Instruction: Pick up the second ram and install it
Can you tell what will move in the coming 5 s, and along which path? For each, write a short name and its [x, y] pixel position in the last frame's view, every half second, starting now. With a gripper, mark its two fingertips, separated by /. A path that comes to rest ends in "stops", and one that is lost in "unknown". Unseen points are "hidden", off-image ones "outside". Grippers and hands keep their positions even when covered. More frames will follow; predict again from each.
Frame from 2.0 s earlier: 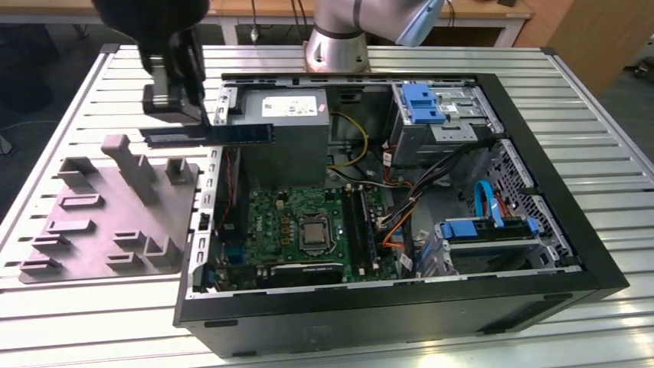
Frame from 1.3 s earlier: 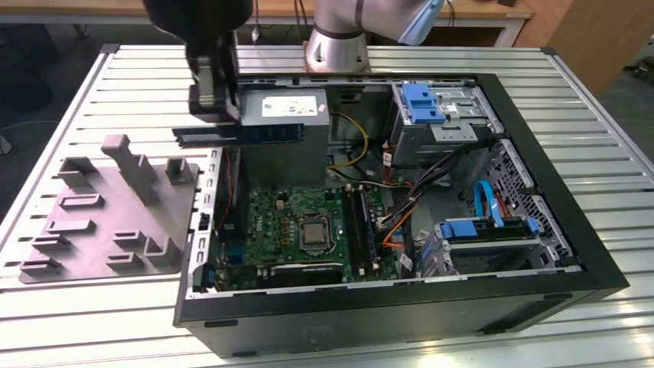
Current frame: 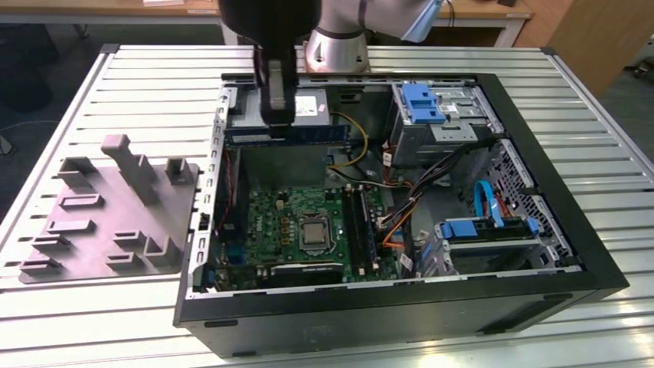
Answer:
blue RAM stick: [287, 136] [299, 140] [310, 144] [320, 149] [322, 153] [324, 156] [324, 158] [324, 160] [324, 162] stops
gripper: [281, 140]/[281, 142] [295, 143]/[295, 145] [306, 148]/[307, 150] [316, 153]/[316, 155] [321, 157]/[321, 159] [321, 158]/[321, 160] [321, 160]/[321, 162] [321, 162]/[321, 164] [320, 165]/[320, 167] stops

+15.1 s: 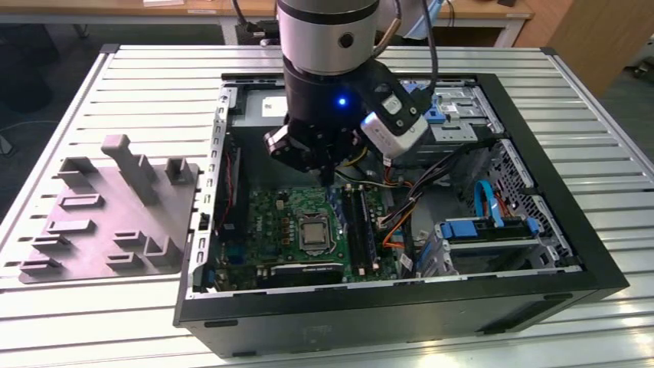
blue RAM stick: [327, 183] [327, 184] [326, 185] [325, 186] [327, 186] [335, 186] [345, 186] [359, 186] [369, 188] [368, 192] [368, 195]
gripper: [328, 185]/[326, 186] [328, 186]/[326, 187] [328, 187]/[326, 188] [328, 189]/[326, 189] [328, 189]/[326, 189] [335, 189]/[333, 189] [349, 188]/[347, 188] [365, 188]/[362, 188] [370, 190]/[368, 190] [370, 194]/[368, 194] [369, 197]/[367, 198]

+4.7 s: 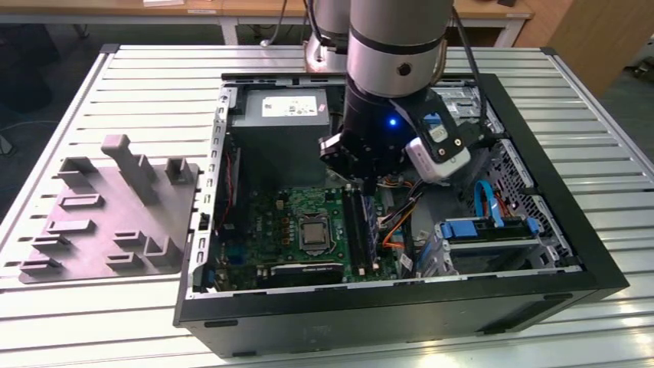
blue RAM stick: [368, 193] [367, 197] [367, 200] [366, 204] [366, 207] [365, 210] [363, 213] stops
gripper: [370, 195]/[367, 195] [369, 199]/[367, 199] [368, 203]/[366, 203] [367, 206]/[365, 206] [367, 208]/[365, 209] [366, 212]/[364, 212] [365, 214]/[363, 215] stops

